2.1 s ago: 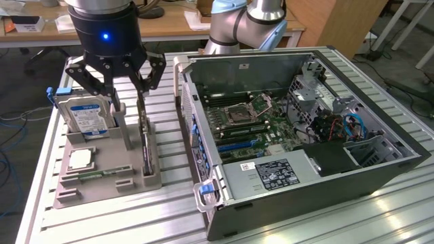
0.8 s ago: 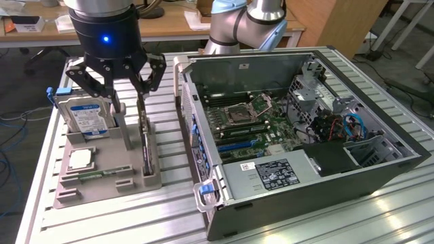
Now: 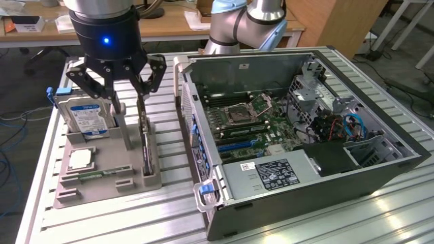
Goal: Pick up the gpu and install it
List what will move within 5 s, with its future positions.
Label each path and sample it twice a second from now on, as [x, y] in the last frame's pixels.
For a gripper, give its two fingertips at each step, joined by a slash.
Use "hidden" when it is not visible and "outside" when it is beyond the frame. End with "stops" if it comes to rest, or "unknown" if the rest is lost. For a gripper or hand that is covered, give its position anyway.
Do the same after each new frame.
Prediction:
gripper: [142, 110]/[120, 113] [142, 111]/[121, 114] [142, 112]/[121, 115] [143, 113]/[121, 116] [143, 115]/[121, 117] [143, 116]/[121, 119] [143, 117]/[121, 120] [143, 118]/[121, 121] [143, 120]/[121, 123] stops

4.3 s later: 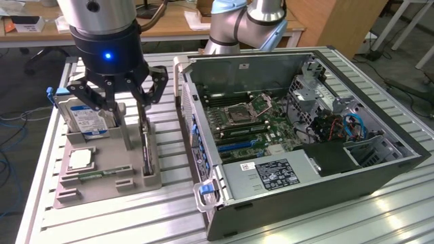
gripper: [144, 121]/[122, 124] [144, 122]/[122, 125] [144, 123]/[122, 126] [144, 124]/[122, 128] [144, 126]/[122, 129] [144, 127]/[122, 131] [145, 129]/[122, 132] [145, 130]/[122, 133] [145, 131]/[123, 135] stops

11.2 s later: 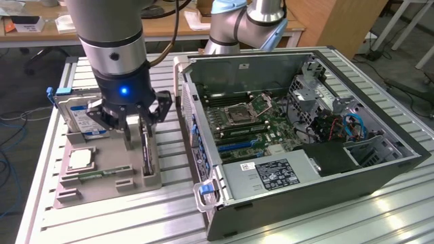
gripper: [150, 136]/[130, 139] [150, 137]/[131, 141] [150, 139]/[131, 142] [151, 141]/[132, 145] stops

